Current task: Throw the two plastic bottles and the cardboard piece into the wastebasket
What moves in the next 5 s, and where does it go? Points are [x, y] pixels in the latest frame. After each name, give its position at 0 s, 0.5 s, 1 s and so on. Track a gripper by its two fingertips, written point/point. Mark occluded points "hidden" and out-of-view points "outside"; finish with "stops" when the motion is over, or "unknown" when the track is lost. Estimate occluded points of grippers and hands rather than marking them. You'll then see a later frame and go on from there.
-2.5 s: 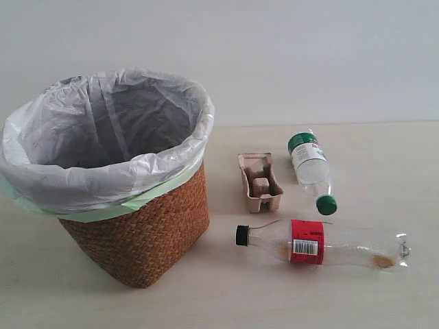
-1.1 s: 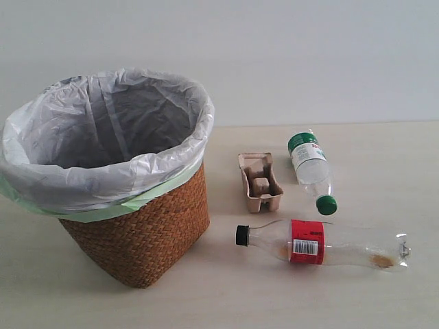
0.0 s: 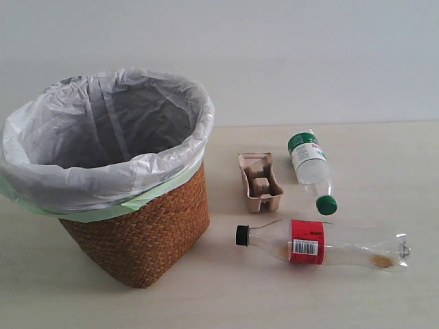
clear bottle with green cap: [311, 171] [311, 171] [311, 171] [311, 171] [312, 171] [317, 159] [338, 121] [376, 138] hidden hidden [309, 117]
robot's right gripper: outside [388, 62]/[396, 63] [301, 107]/[346, 110] [291, 130]/[334, 128] [289, 164]/[329, 162] [296, 174]/[324, 173] [311, 124]/[344, 121] [342, 156]/[381, 154] outside outside [222, 33]/[261, 49]

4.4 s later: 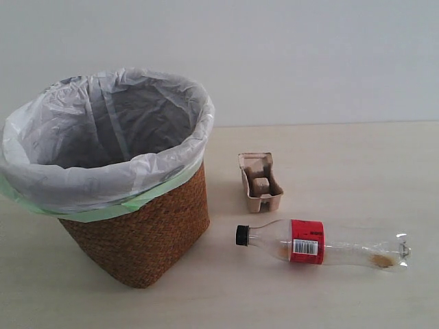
clear bottle with green cap: hidden [356, 108] [119, 157] hidden hidden hidden hidden hidden hidden hidden hidden
brown molded cardboard piece: [260, 182] [260, 182] [260, 182] [260, 182] [260, 182] [260, 182] [259, 181] [270, 162] [343, 163] [430, 135] hidden
robot's right gripper: outside [316, 104]/[354, 112] outside [275, 51]/[328, 46] [255, 170]/[295, 167] [240, 178]/[277, 177] [242, 191]/[273, 189] [250, 174]/[267, 173] [326, 171]/[346, 171] [417, 148]/outside outside

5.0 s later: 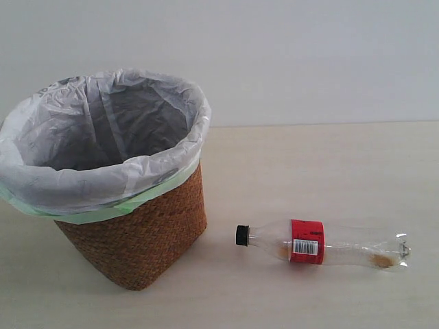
clear cola bottle with red label: [325, 245] [325, 245] [325, 245] [325, 245] [325, 245] [325, 245] [327, 246] [329, 247] [325, 238] [331, 175] [389, 146]
robot's right gripper: outside [197, 31]/[231, 43] [219, 27]/[268, 30] [300, 84]/[342, 65] [359, 214]/[379, 178] [352, 243]/[367, 206] [339, 267]/[351, 231] [337, 280]/[351, 245] [331, 271]/[346, 248] [311, 187]/[336, 171] [377, 173]/[411, 163]

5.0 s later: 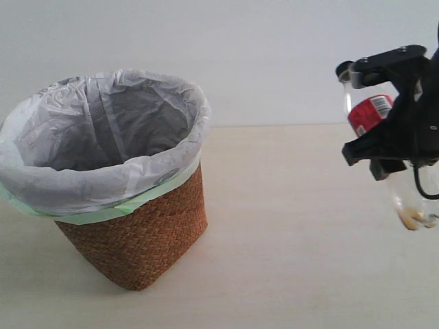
clear cola bottle with red label: [389, 146] hidden [337, 101] [129, 130] [94, 138] [102, 141] [110, 143] stops
robot's right gripper: [377, 173]/[411, 163] outside [311, 121]/[342, 123] outside [285, 85]/[287, 84] [314, 136]/[315, 136] [388, 193]/[390, 192] [393, 204]/[395, 204] outside outside outside

